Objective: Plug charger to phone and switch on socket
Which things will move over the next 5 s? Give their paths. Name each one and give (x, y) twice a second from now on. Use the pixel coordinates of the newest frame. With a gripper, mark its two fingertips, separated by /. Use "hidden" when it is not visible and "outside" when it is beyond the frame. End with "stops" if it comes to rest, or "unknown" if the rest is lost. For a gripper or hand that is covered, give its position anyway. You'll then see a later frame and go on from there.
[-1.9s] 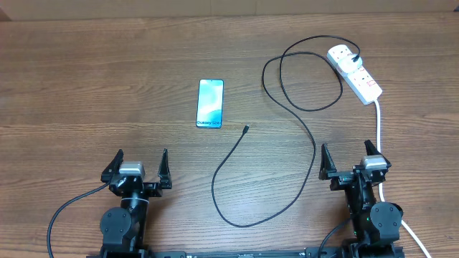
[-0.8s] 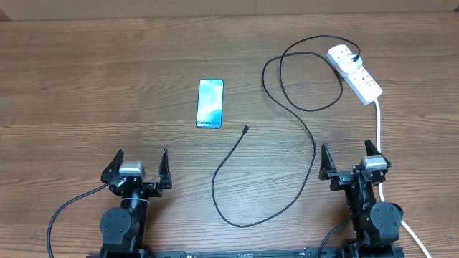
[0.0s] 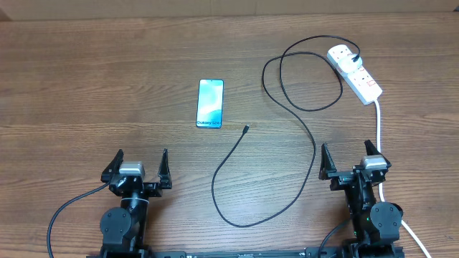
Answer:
robot's left gripper: (124, 151)/(163, 152) (129, 150)/(167, 152) (143, 143)/(182, 168) (108, 119)/(158, 136) (129, 87)/(173, 87) (159, 81)/(201, 77) (184, 89)/(222, 87) (193, 93)/(227, 92) (195, 101)/(227, 101) (196, 104)/(227, 104) (196, 104)/(227, 105)

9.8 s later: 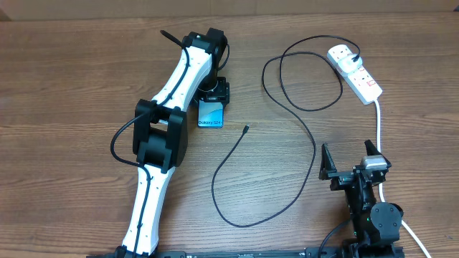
blue-screen Galaxy smartphone: (211, 103) (212, 107) (213, 110) (219, 102) (224, 88) (227, 67) (227, 67) (227, 67) (227, 67) (236, 70) (249, 75)
robot's left gripper: (200, 107)/(222, 106) (200, 108)/(222, 107) (204, 115)/(226, 112) (209, 113)/(227, 103) (220, 94)/(229, 76) (226, 78)/(227, 55) (226, 77)/(227, 54) (226, 78)/(227, 55) (226, 77)/(227, 55) (232, 80)/(234, 57) (244, 85)/(247, 63)
robot's right gripper: (326, 146)/(366, 141) (326, 146)/(366, 141) (326, 146)/(366, 141) (326, 146)/(366, 141) (326, 146)/(366, 141) (326, 146)/(366, 141) (301, 161)/(334, 140) (322, 154)/(358, 127) (302, 107)/(333, 101) (244, 96)/(284, 90) (238, 82)/(264, 84)

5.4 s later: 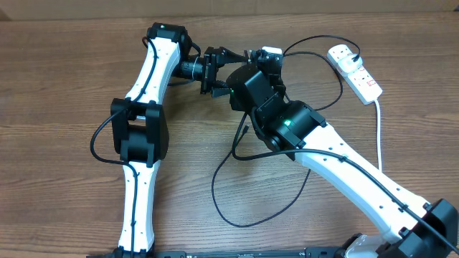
robot's right gripper: (241, 81)/(262, 83) (240, 82)/(259, 84) (243, 82)/(256, 83) (242, 84)/(254, 85) (241, 80)/(251, 81) (242, 80)/(249, 80) (247, 80)/(248, 80) (249, 80)/(249, 80) (255, 75)/(255, 75) (250, 87)/(250, 87) (246, 88)/(246, 89)

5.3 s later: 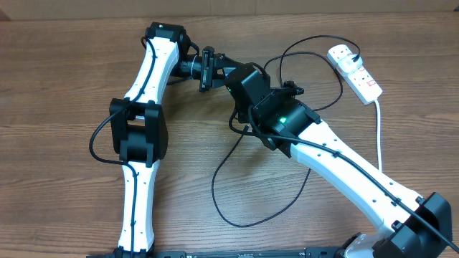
blue-screen Galaxy smartphone: (247, 80) (247, 80) hidden (248, 78) (230, 80) (196, 79) (170, 78) stops
robot's left gripper: (244, 76)/(245, 67) (244, 75)/(245, 68) (244, 73)/(244, 73) (242, 74)/(242, 74) (233, 81)/(233, 81) (186, 62)/(186, 62) (169, 68)/(169, 68) stops
robot's right gripper: (245, 86)/(245, 87) (243, 84)/(243, 86) (244, 78)/(243, 89) (245, 58)/(257, 89) (278, 69)/(305, 86) (263, 103)/(288, 115) (246, 129)/(262, 136) (238, 132)/(252, 138) (244, 135)/(257, 140) (248, 137)/(260, 142) (249, 137)/(256, 140)

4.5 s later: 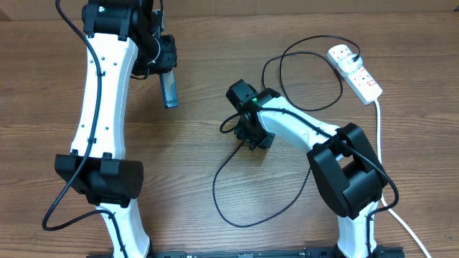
blue-screen Galaxy smartphone: (167, 79) (167, 79) (167, 79) (168, 78) (176, 71) (187, 54) (190, 48) (192, 56) (197, 59) (202, 62) (201, 63)
robot's left gripper: (167, 69)/(167, 69) (167, 69)/(168, 69) (167, 69)/(168, 69) (167, 68)/(168, 68) (178, 64)/(178, 64) (182, 43)/(182, 43) (194, 36)/(194, 36) (202, 50)/(202, 50) (205, 52)/(205, 52) (206, 53)/(206, 53) (206, 55)/(206, 55)
robot's right gripper: (248, 137)/(260, 142) (249, 137)/(256, 140) (250, 137)/(253, 139) (250, 138)/(250, 138) (243, 128)/(243, 128) (235, 105)/(235, 105) (217, 126)/(217, 126) (215, 123)/(215, 123) (216, 124)/(216, 124) (213, 122)/(213, 122) (213, 122)/(213, 122)

